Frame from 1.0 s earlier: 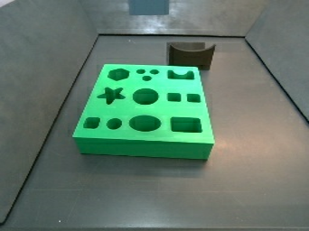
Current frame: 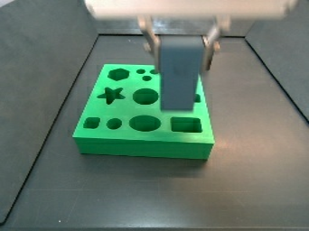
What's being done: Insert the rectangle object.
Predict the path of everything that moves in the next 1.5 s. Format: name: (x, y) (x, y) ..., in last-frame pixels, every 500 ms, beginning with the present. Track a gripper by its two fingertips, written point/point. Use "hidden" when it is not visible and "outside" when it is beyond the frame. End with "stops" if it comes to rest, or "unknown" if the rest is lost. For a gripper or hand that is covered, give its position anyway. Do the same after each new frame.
blue rectangular block: (180, 73) (190, 100) (192, 106) (190, 121)
robot gripper: (158, 72)/(203, 74) (169, 100)/(210, 102) (173, 104)/(212, 106) (172, 119)/(208, 121)

